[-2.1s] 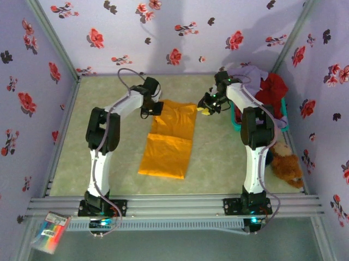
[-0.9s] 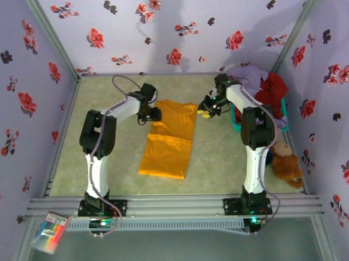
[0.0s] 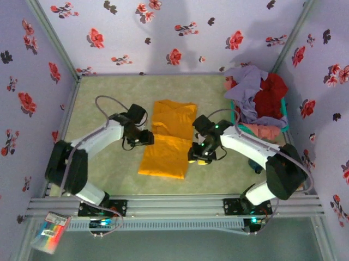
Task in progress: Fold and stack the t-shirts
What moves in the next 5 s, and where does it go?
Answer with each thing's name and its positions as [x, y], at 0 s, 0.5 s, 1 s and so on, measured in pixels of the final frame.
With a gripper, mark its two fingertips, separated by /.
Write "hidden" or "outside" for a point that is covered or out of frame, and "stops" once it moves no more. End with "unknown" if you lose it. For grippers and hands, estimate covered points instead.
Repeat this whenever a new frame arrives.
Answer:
orange t-shirt: [169, 140] [169, 140] [169, 140] [171, 139] [173, 139] [173, 139] [173, 139] [176, 141] [178, 139] [178, 131] [178, 128]
robot's left gripper: [142, 144]/[151, 142] [135, 164]/[142, 162] [139, 169]/[146, 167] [140, 171]/[147, 170] [145, 173]/[153, 172] [148, 175]/[155, 174] [151, 175]/[153, 174] [155, 181]/[155, 181] [160, 153]/[160, 153] [158, 129]/[158, 129] [157, 117]/[157, 117]
robot's right gripper: [191, 161]/[199, 163] [181, 174]/[187, 175] [183, 175]/[185, 175] [193, 173]/[194, 173] [194, 173]/[199, 173] [192, 175]/[196, 175] [193, 175]/[193, 175] [197, 182]/[197, 182] [197, 158]/[197, 158] [198, 132]/[198, 132] [196, 118]/[196, 118]

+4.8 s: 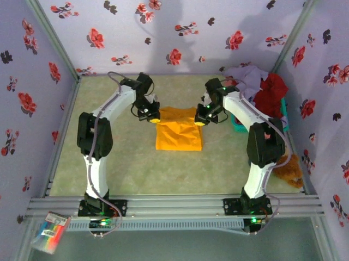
orange t-shirt: [178, 129] [178, 127] [178, 125] [179, 121] [179, 120] [179, 121] [176, 139] stops
robot's left gripper: [158, 121]/[159, 121] [156, 115]/[156, 115] [156, 111]/[156, 110] [154, 110]/[158, 108] [149, 101]/[155, 97] [160, 125]/[166, 122] [152, 143]/[158, 140] [153, 119]/[160, 117] [153, 120]/[158, 119] [154, 119]/[154, 119] [156, 118]/[156, 118]
robot's right gripper: [196, 123]/[197, 123] [195, 115]/[195, 116] [196, 112]/[196, 112] [193, 103]/[197, 105] [193, 94]/[201, 97] [188, 122]/[196, 125] [190, 145]/[198, 148] [196, 124]/[201, 125] [194, 124]/[196, 124] [198, 123]/[198, 123] [202, 120]/[202, 120]

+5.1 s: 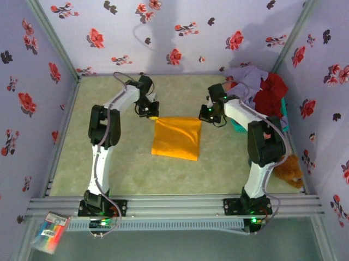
orange t-shirt: [176, 138] [177, 138] [177, 138] [177, 138] [174, 136] [156, 129] [134, 119] [134, 119] [127, 115] [117, 112] [108, 108]
robot's left gripper: [156, 118]/[156, 118] [157, 120]/[157, 119] [147, 110]/[161, 108] [163, 135]/[181, 137] [163, 140]/[181, 143] [139, 131]/[157, 133] [123, 115]/[141, 115] [133, 122]/[151, 122] [129, 127]/[146, 125] [119, 122]/[136, 119] [104, 116]/[121, 114]
robot's right gripper: [202, 119]/[202, 119] [203, 121]/[203, 121] [202, 111]/[209, 114] [210, 108]/[221, 113] [213, 109]/[226, 115] [218, 109]/[230, 114] [219, 110]/[233, 115] [219, 105]/[237, 113] [219, 105]/[237, 112] [218, 108]/[236, 115] [215, 105]/[233, 111]

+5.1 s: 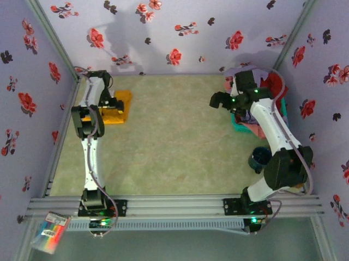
orange t-shirt: [106, 107] [99, 101] [99, 101] [99, 101] [97, 98] stops
robot's left gripper: [102, 115]/[119, 114] [93, 108]/[110, 107] [94, 108]/[112, 105] [97, 113]/[113, 109] [92, 108]/[109, 105] [93, 107]/[109, 102] [95, 106]/[111, 100] [97, 113]/[115, 108] [97, 119]/[116, 117] [95, 128]/[114, 126] [95, 120]/[114, 118]
robot's right gripper: [214, 104]/[232, 110] [211, 102]/[229, 109] [211, 101]/[229, 108] [212, 103]/[229, 110] [211, 105]/[228, 112] [209, 104]/[227, 111] [211, 100]/[228, 107] [226, 111]/[246, 115] [243, 118]/[263, 124] [244, 116]/[263, 122] [240, 111]/[259, 115]

